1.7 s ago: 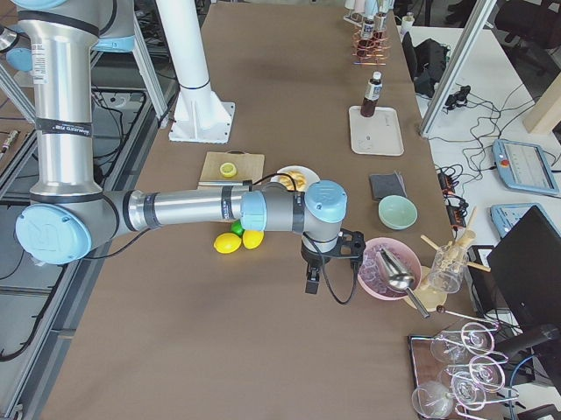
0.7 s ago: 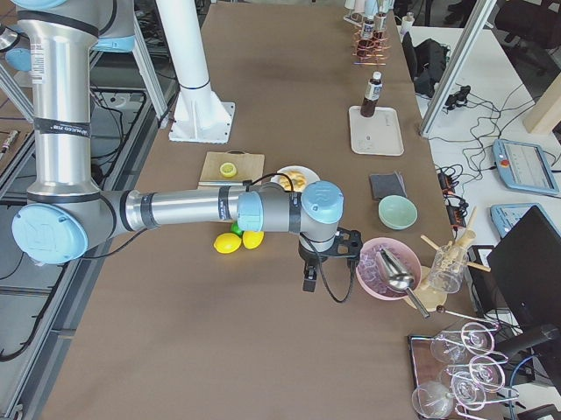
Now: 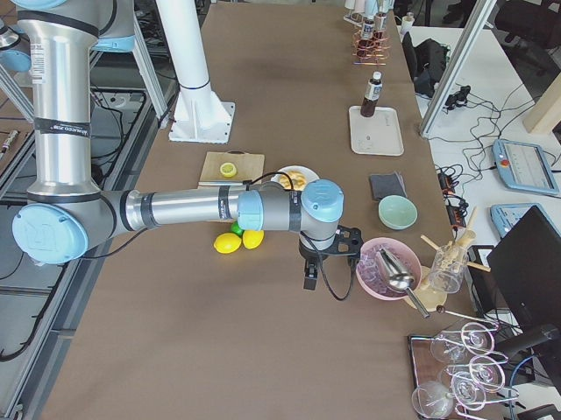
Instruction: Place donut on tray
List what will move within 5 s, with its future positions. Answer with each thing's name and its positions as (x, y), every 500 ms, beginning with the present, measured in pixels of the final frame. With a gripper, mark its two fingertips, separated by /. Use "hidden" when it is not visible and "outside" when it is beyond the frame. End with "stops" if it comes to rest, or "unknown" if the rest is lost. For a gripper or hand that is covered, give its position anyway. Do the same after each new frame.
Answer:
black gripper: (309, 289)/(310, 281) (309, 290)/(310, 283) (308, 291)/(309, 283) (308, 290)/(309, 282) (308, 288)/(309, 281) (309, 286)/(310, 279) (313, 282)/(313, 275) (315, 270)/(315, 262) (316, 245)/(316, 237) (317, 220)/(317, 212) (310, 209)/(310, 201)

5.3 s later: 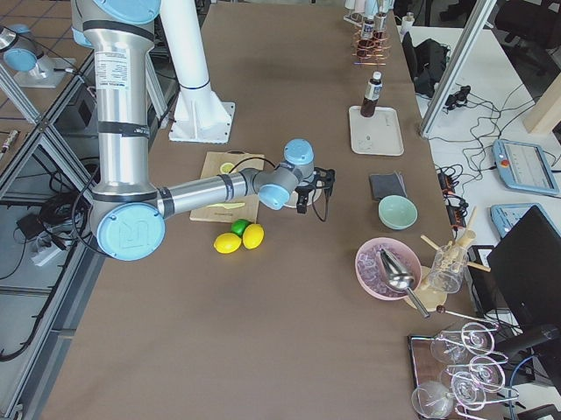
white plate with donut: (295, 186) (295, 186) (295, 186) (295, 186) (297, 185) (304, 180) (327, 170) (351, 157) (373, 135) (377, 131) (377, 132)
black gripper: (302, 213)/(302, 205) (295, 215)/(295, 206) (288, 217)/(289, 208) (288, 216)/(288, 210) (289, 210)/(289, 205) (296, 203)/(296, 199) (320, 193)/(320, 189) (344, 182)/(344, 178) (366, 160)/(366, 156) (367, 153)/(367, 149) (363, 150)/(363, 147)

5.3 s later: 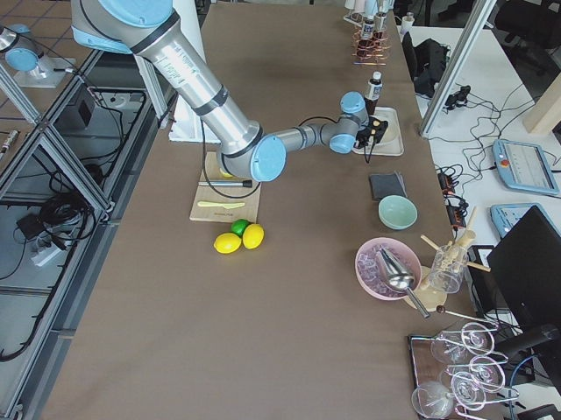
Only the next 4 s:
black gripper: (361, 149)/(361, 145) (362, 150)/(362, 145) (364, 147)/(365, 141) (367, 142)/(367, 135) (363, 154)/(360, 149) (346, 215)/(344, 209) (325, 273)/(332, 271) (322, 293)/(328, 291) (319, 310)/(325, 307)

